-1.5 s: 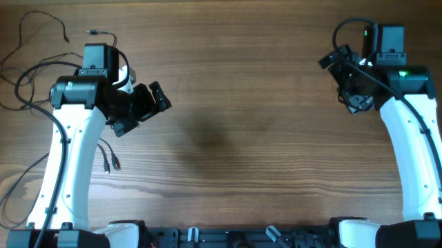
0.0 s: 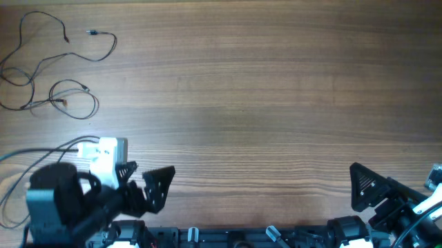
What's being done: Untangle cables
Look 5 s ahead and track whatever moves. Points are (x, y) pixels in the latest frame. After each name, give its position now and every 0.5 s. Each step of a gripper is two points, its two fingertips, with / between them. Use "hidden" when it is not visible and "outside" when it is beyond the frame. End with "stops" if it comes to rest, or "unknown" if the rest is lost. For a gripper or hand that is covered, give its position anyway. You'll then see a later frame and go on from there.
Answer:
robot's left gripper: (137, 164)/(173, 168) (130, 164)/(166, 169) (106, 165)/(146, 160) (108, 169)/(147, 164) (108, 170)/(147, 164) (107, 170)/(147, 164) (108, 170)/(147, 164) (108, 170)/(147, 164) (109, 139)/(149, 140) (116, 126)/(153, 127) (119, 132)/(154, 131)
robot's right gripper: (353, 164)/(386, 179) (365, 154)/(398, 171) (358, 151)/(397, 162) (350, 165)/(397, 168) (348, 146)/(397, 145) (316, 129)/(360, 117) (315, 128)/(353, 123) stops

